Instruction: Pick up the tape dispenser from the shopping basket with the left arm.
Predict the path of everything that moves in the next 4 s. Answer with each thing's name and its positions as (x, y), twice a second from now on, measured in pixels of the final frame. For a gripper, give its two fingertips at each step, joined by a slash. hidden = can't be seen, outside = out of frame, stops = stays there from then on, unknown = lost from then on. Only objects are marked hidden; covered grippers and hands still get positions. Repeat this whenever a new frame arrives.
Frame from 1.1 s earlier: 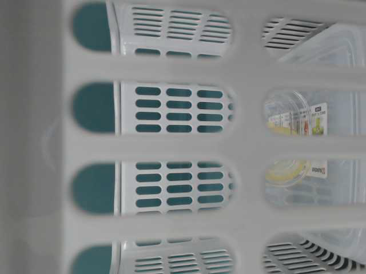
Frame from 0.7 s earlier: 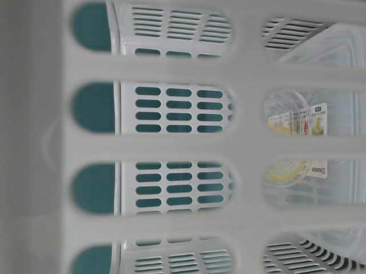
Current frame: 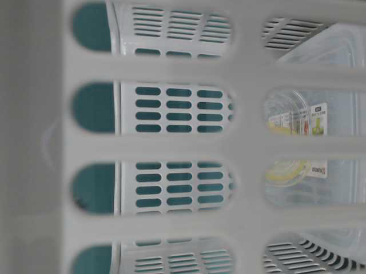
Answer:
black robot gripper: (85, 205)/(69, 193) (204, 170)/(185, 157) (301, 164)/(277, 151) outside outside outside outside outside outside

